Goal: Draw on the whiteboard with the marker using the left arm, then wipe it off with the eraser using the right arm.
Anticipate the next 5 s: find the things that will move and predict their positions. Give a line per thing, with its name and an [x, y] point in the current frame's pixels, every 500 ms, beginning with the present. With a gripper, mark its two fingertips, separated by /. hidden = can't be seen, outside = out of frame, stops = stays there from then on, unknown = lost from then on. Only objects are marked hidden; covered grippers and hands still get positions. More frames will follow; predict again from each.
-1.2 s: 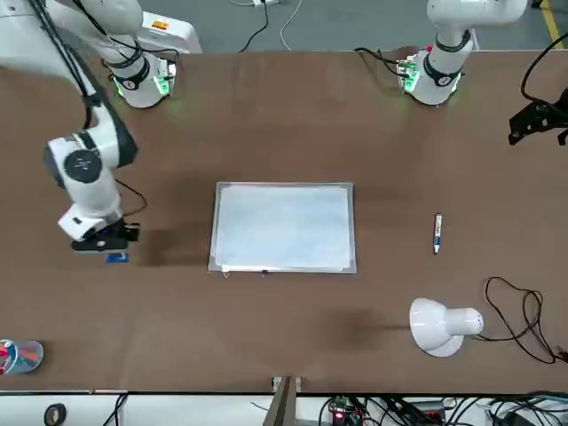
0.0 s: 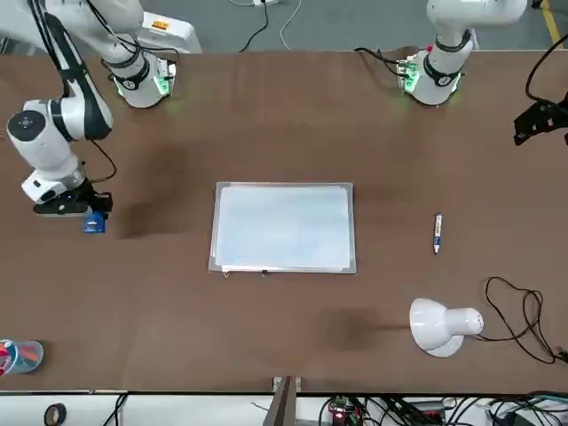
left gripper: [83, 217]/[106, 217] [78, 219]/[101, 219] [75, 221]/[98, 221] [74, 222]/[100, 222] [73, 223]/[101, 222] [66, 220]/[97, 220] [60, 218]/[93, 218] [53, 216]/[90, 217] [27, 211]/[59, 212] [0, 206]/[29, 207] outside
right gripper: [517, 145]/[566, 145] [517, 147]/[566, 147] [518, 149]/[566, 148] [518, 150]/[566, 149] [519, 150]/[566, 149] [521, 157]/[566, 156] [523, 164]/[566, 163] [525, 170]/[566, 170] [527, 170]/[566, 170] [528, 170]/[566, 170] [534, 171]/[566, 171]

